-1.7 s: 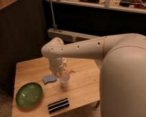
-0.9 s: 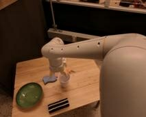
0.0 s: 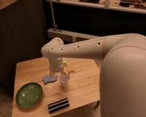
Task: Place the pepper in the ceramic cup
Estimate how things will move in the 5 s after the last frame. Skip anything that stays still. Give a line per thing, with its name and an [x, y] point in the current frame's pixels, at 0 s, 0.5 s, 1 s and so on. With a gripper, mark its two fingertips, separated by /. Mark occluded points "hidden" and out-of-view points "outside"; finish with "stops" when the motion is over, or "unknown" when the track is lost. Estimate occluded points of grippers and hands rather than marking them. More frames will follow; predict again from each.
robot's right gripper: [52, 77]/[66, 75] [52, 77]/[66, 75] [61, 66]/[75, 63] [71, 58]/[84, 54] [72, 59]/[82, 53] [76, 59]/[80, 49] [74, 60]/[75, 49] [67, 65]/[66, 54] [66, 69]/[64, 58] [68, 74]/[65, 64] [68, 77]/[65, 67]

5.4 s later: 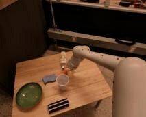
robot's right gripper: [67, 78]/[64, 68] [67, 78]/[64, 68] [67, 79]/[65, 70] [67, 80]/[64, 71] [67, 78]/[65, 72] [67, 76]/[66, 75] [68, 79]/[67, 74] [71, 79]/[68, 68] [70, 78]/[67, 67] [69, 79]/[66, 67] [68, 80]/[65, 69]

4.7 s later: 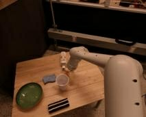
orange carrot-shaped pepper: [66, 74] [66, 75] [65, 75] [64, 76] [64, 77] [74, 71] [79, 66] [71, 63] [64, 62] [61, 63] [60, 66]
robot's right gripper: [69, 79]/[65, 68] [69, 81]/[65, 70] [68, 82]/[65, 73] [67, 78]/[66, 76] [67, 78]/[67, 77] [75, 71]/[75, 70] [82, 65]/[82, 65] [73, 64]/[74, 63] [66, 65]/[67, 64] [64, 66]/[64, 65] [63, 68]/[63, 67]

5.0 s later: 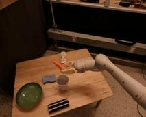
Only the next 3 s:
orange carrot-shaped pepper: [60, 66] [61, 67] [65, 67] [73, 69] [75, 70] [71, 71] [68, 72]
robot's right gripper: [63, 68]/[63, 67] [63, 70]/[63, 69] [67, 66]/[67, 66] [77, 69]/[77, 68] [77, 69]/[77, 69] [74, 69]/[74, 68] [71, 72]/[71, 71]

